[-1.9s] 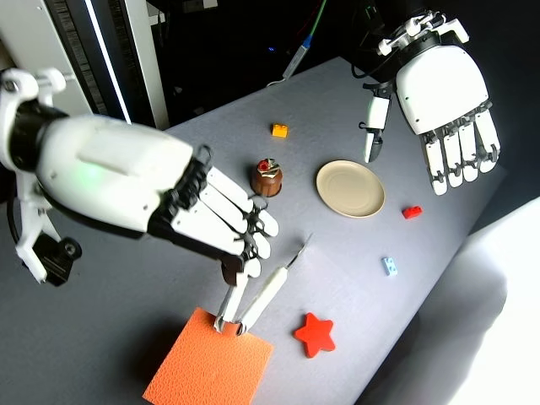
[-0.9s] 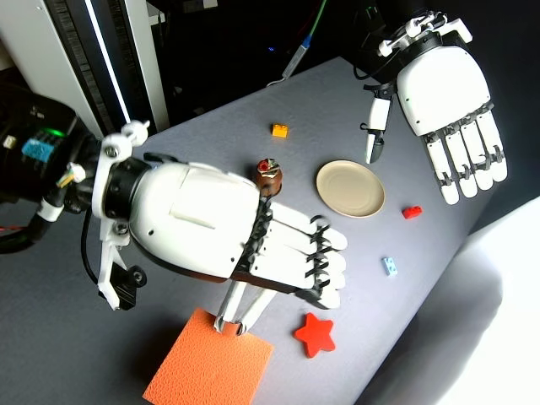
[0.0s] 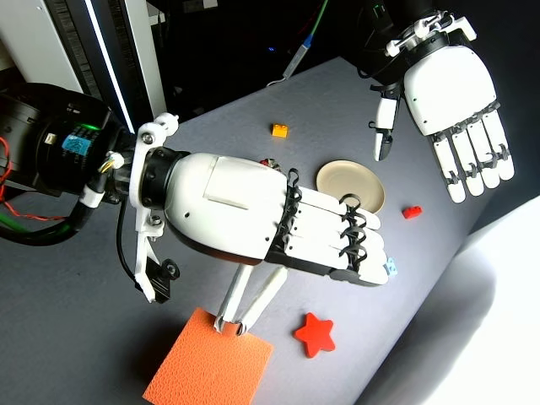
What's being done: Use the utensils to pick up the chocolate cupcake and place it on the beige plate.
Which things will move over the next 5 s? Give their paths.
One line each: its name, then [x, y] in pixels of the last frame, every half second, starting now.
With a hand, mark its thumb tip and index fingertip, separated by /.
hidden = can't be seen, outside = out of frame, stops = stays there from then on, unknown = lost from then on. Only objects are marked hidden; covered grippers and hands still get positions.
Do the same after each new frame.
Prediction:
white-handled metal tongs: [257, 278] [257, 278] [257, 278] [257, 278] [257, 278] [257, 278] [257, 278] [257, 278] [269, 283] stops
left robot hand: [289, 211]/[376, 224] [295, 204]/[370, 207] [266, 232]/[324, 230] [258, 245]/[317, 247] [250, 259]/[311, 265] [244, 261]/[304, 267] [246, 265]/[307, 272] [249, 270]/[310, 279] [253, 274]/[310, 283] [252, 275]/[307, 283] [251, 275]/[304, 283]

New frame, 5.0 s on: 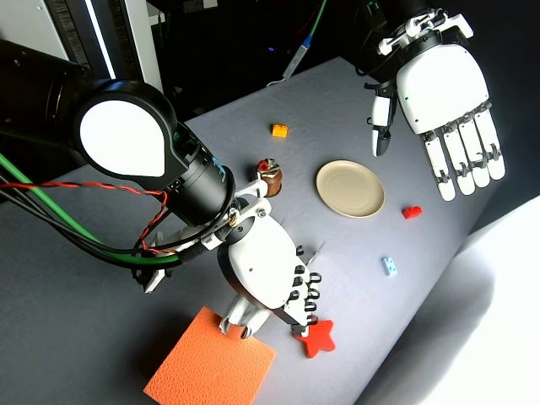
white-handled metal tongs: [267, 283] [266, 282] [266, 282] [263, 281] [262, 282] [262, 282] [261, 282] [260, 282] [259, 281] stops
orange textured block: [212, 369] [209, 369] [208, 369] [206, 370] [204, 370] [203, 370] [203, 370] [202, 370] [200, 370] [196, 372] [195, 372]
left robot hand: [251, 275]/[304, 283] [251, 274]/[302, 282] [251, 274]/[300, 282] [249, 274]/[298, 282] [247, 277]/[297, 285] [246, 278]/[296, 286] [246, 278]/[295, 286] [246, 278]/[293, 285] [246, 277]/[289, 283] [245, 275]/[282, 281] [245, 274]/[279, 281]

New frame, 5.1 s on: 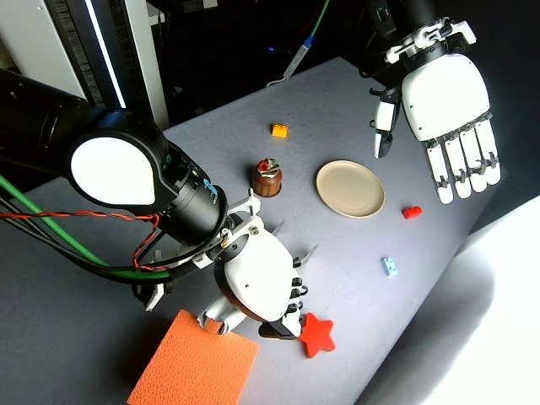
white-handled metal tongs: [256, 280] [254, 287] [251, 284] [251, 283] [256, 272] [258, 261] [264, 238] [261, 208] [257, 178] [255, 183] [255, 185]
left robot hand: [245, 274]/[278, 281] [244, 279]/[273, 286] [243, 278]/[271, 283] [243, 278]/[270, 283] [246, 266]/[275, 271] [247, 254]/[278, 258] [251, 231]/[283, 236] [248, 203]/[279, 208] [245, 174]/[274, 180] [243, 179]/[272, 185] [243, 180]/[272, 187]

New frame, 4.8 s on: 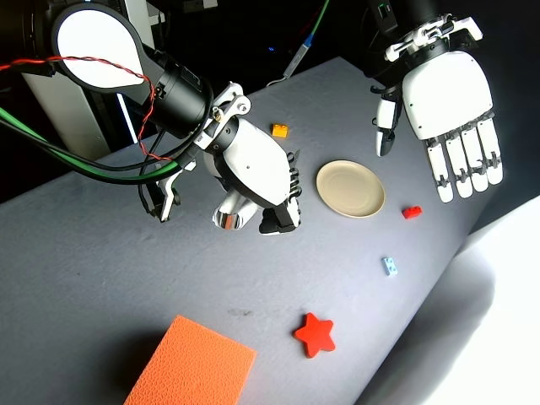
white-handled metal tongs: [255, 184] [256, 187] [254, 194] [254, 198] [255, 199] [252, 196] [264, 191] [276, 187] [296, 184] [329, 186] [354, 193]
left robot hand: [242, 179]/[273, 186] [244, 182]/[270, 190] [242, 186]/[267, 194] [243, 190]/[266, 197] [244, 193]/[267, 199] [242, 190]/[265, 196] [253, 188]/[277, 194] [264, 186]/[289, 192] [284, 185]/[309, 190] [317, 186]/[342, 192] [343, 193]/[367, 197]

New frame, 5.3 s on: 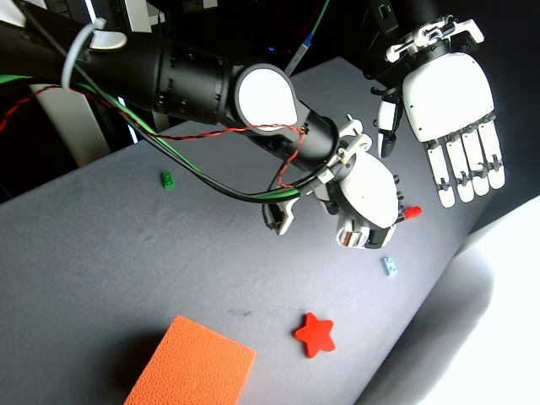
white-handled metal tongs: [361, 198] [357, 201] [352, 204] [352, 209] [353, 212] [352, 213] [352, 214] [352, 215] stops
left robot hand: [349, 198]/[374, 202] [345, 201]/[369, 205] [341, 203]/[365, 207] [341, 208]/[365, 211] [342, 211]/[366, 215] [341, 212]/[366, 216] [341, 213]/[365, 216] [340, 214]/[365, 218] [339, 216]/[365, 219] [339, 216]/[368, 220] [338, 218]/[370, 221]

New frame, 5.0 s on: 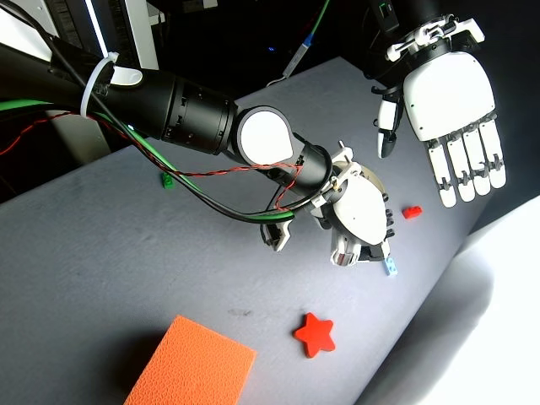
white-handled metal tongs: [351, 219] [353, 221] [352, 227] [346, 236] [316, 236] [291, 227] [267, 217] [266, 220] [265, 222] stops
left robot hand: [338, 218]/[370, 221] [338, 220]/[372, 224] [337, 226]/[372, 229] [329, 235]/[365, 239] [298, 235]/[337, 239] [274, 229]/[312, 233] [252, 221]/[288, 224] [251, 222]/[287, 225] [249, 223]/[285, 226] [248, 224]/[288, 226] [246, 224]/[301, 220]

